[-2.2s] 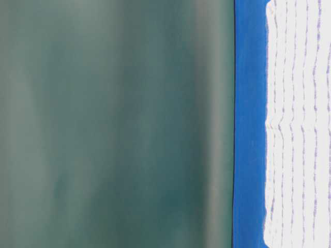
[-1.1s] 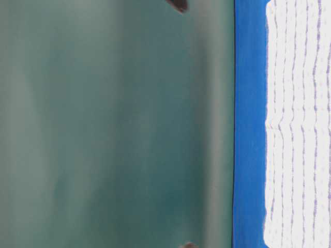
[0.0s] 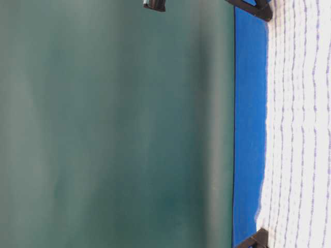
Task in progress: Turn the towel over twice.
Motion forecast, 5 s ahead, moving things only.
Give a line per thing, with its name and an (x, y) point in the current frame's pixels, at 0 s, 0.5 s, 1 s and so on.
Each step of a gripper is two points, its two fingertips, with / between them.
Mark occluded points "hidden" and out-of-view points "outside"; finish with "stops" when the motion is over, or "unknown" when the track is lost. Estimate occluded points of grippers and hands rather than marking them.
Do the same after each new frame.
white towel with blue stripes: (300, 126) (289, 127) (253, 127) (208, 126) (182, 123) (222, 123) (262, 124) (296, 124) (302, 125) stops
left gripper: (262, 229)/(267, 231) (235, 227)/(240, 230) (173, 217)/(177, 219) (124, 209)/(128, 211) (98, 214)/(103, 216) outside outside outside outside outside outside
right gripper: (268, 21)/(272, 17) (242, 26)/(246, 22) (179, 38)/(182, 36) (123, 43)/(127, 41) (96, 32)/(100, 29) outside outside outside outside outside outside

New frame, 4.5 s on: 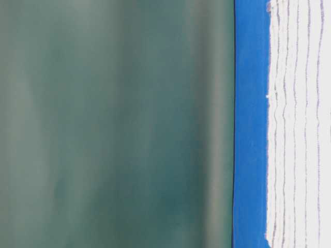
white towel with blue stripes: (302, 125) (302, 125) (302, 125) (302, 125) (302, 125) (301, 125) (291, 127) (260, 129) (214, 131) (189, 131) (208, 130)
left gripper: outside outside (204, 237)/(218, 241) (224, 236)/(236, 241) (256, 236)/(264, 240) (274, 234)/(279, 239) (250, 230)/(255, 235) (197, 219)/(201, 222) (145, 211)/(148, 214) (121, 215)/(125, 218) outside
right gripper: outside outside (208, 3)/(212, 0) (226, 7)/(231, 3) (257, 13)/(261, 9) (274, 17)/(278, 12) (256, 21)/(260, 17) (200, 38)/(203, 34) (138, 52)/(142, 48) (116, 43)/(120, 39) outside

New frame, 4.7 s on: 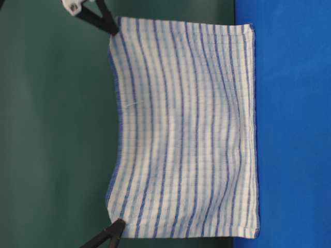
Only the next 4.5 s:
white towel with blue stripes: (185, 131) (226, 129) (266, 127) (299, 126) stops

